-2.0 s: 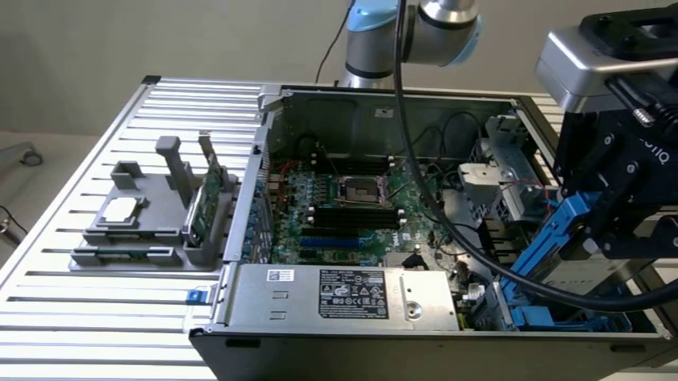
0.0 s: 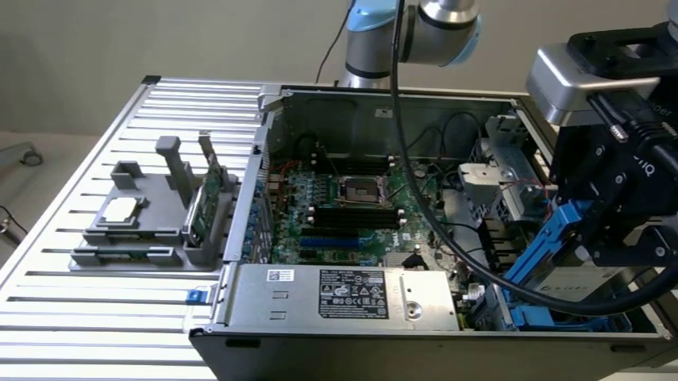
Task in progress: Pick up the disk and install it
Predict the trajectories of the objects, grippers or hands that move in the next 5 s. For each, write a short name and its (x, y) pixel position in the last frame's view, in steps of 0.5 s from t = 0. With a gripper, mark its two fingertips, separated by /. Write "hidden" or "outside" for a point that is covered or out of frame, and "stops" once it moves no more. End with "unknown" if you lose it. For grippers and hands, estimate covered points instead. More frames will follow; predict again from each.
hard disk in blue caddy: (563, 269) (560, 272) (557, 274) (555, 276) (548, 281) (540, 300) stops
gripper: (554, 238)/(565, 262) (551, 241)/(562, 264) (549, 243)/(560, 266) (548, 244)/(559, 267) (546, 240)/(561, 272) (545, 238)/(562, 275) (544, 237)/(562, 274) (548, 243)/(557, 263) (553, 250)/(554, 253) stops

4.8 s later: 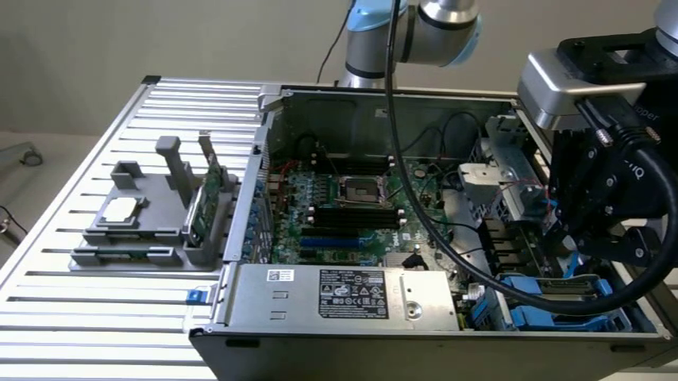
gripper: (554, 251)/(554, 252) (553, 251)/(554, 252) (549, 241)/(559, 262) (547, 235)/(561, 268) (547, 238)/(559, 271) (546, 243)/(554, 275) (544, 248)/(548, 279) (542, 253)/(542, 283) (541, 258)/(537, 286) stops

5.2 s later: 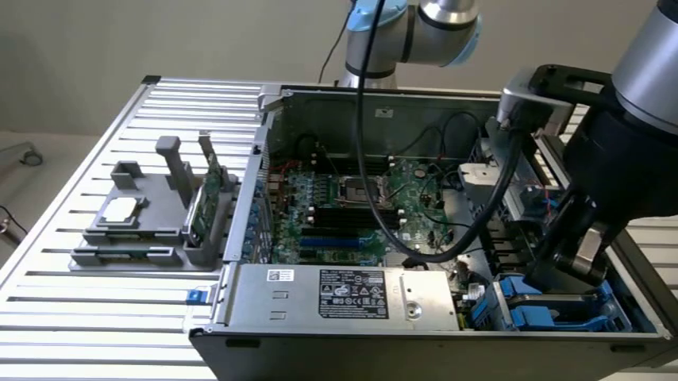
gripper: (545, 258)/(537, 285) (552, 252)/(543, 278) (561, 249)/(553, 276) (567, 248)/(559, 274) (568, 245)/(559, 270) (568, 243)/(558, 268) (569, 242)/(556, 266) (569, 240)/(555, 263) (570, 238)/(554, 260) (579, 236)/(563, 258) (597, 235)/(582, 256)

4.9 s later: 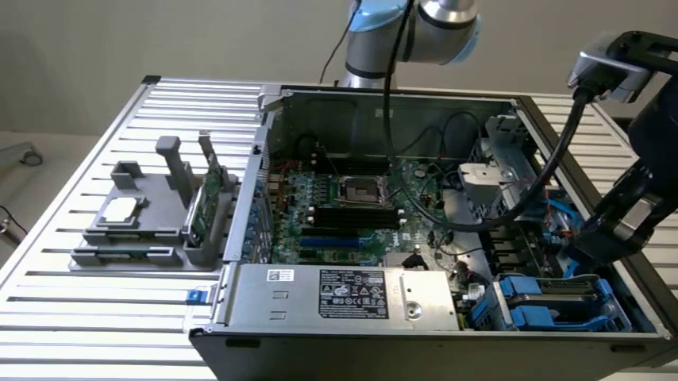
gripper: (593, 235)/(578, 257) (610, 234)/(595, 255) (612, 232)/(596, 253) (611, 236)/(593, 254) (610, 243)/(589, 259) (611, 249)/(588, 264) (611, 253)/(586, 267) (609, 256)/(583, 268) (607, 259)/(580, 268) stops

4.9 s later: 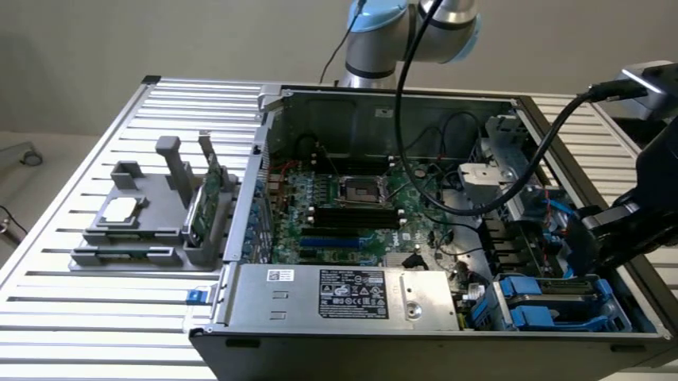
gripper: (605, 261)/(576, 268) (605, 262)/(575, 267) (604, 262)/(573, 266) (603, 262)/(571, 265) (601, 262)/(569, 263) (599, 262)/(566, 262) (596, 262)/(563, 260) (590, 259)/(557, 257) (586, 253)/(553, 252) stops

